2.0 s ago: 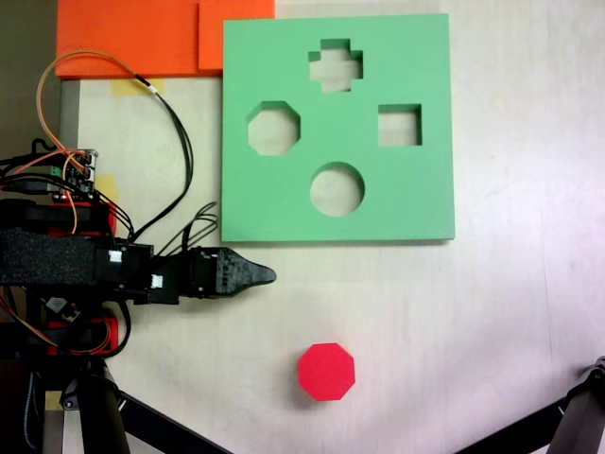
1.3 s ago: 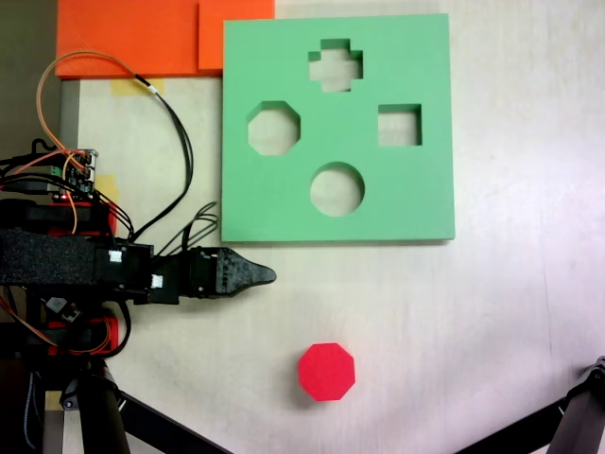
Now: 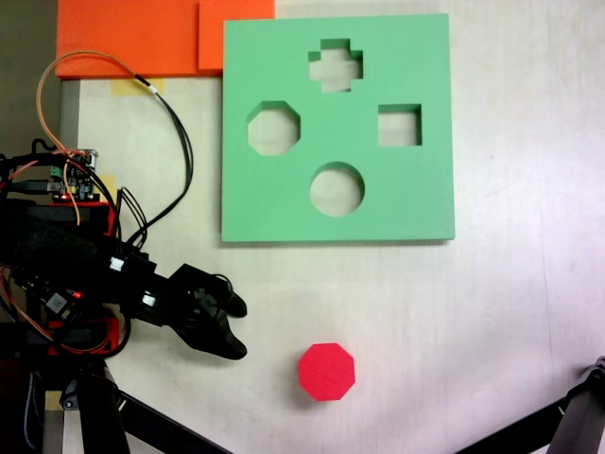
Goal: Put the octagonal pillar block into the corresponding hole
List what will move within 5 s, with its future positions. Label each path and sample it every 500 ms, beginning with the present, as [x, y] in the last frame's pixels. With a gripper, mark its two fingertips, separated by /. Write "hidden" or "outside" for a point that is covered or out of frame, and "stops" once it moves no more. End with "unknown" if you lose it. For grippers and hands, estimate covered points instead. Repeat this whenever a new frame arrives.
red octagonal block: [326, 372] [326, 372] [326, 372] [326, 372] [326, 372] [326, 372] [328, 368] [331, 364] [326, 359] [300, 264] [265, 135]
gripper: [259, 339]/[235, 310] [292, 338]/[268, 299] [375, 376]/[303, 290] [386, 380]/[310, 297] [365, 410]/[298, 323] [364, 411]/[299, 328] [358, 406]/[302, 332] [355, 392]/[310, 335] [348, 379]/[307, 325] [316, 282]/[261, 239] [298, 121]/[236, 112]

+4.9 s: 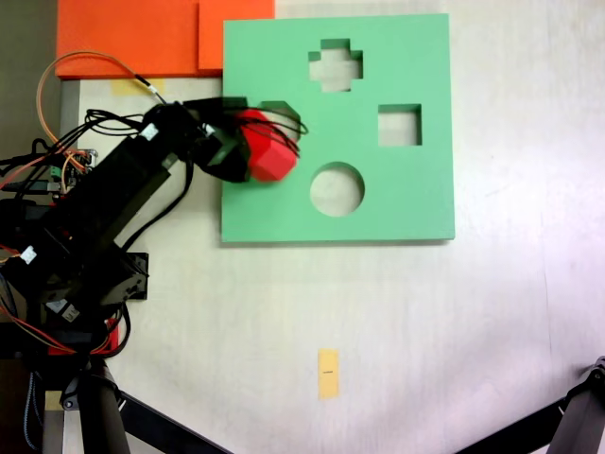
red octagonal block: [266, 145] [264, 98] [272, 114] [268, 116] [264, 115] [268, 120] stops
gripper: [296, 151]/[233, 138] [295, 95]/[234, 89] [299, 111]/[237, 106] [296, 109]/[234, 107] [288, 109]/[225, 109] [290, 113]/[228, 112] [293, 116]/[231, 109] [310, 120]/[249, 109] [325, 126]/[262, 112] [336, 105]/[235, 93] [335, 226]/[303, 225]

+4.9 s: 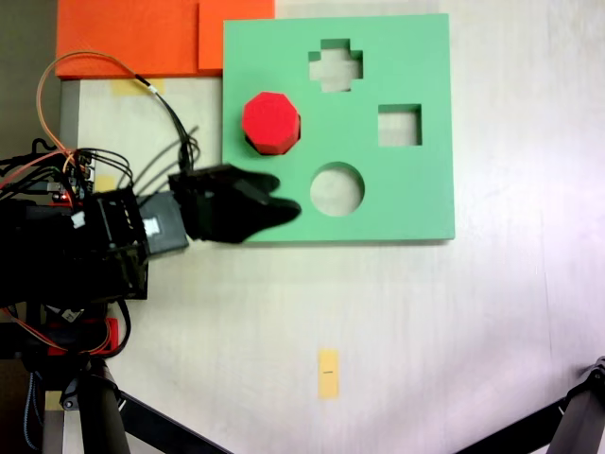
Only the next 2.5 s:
gripper: [320, 188]/[277, 191] [313, 252]/[295, 258] [288, 270]/[255, 272] [277, 271]/[240, 273] stops

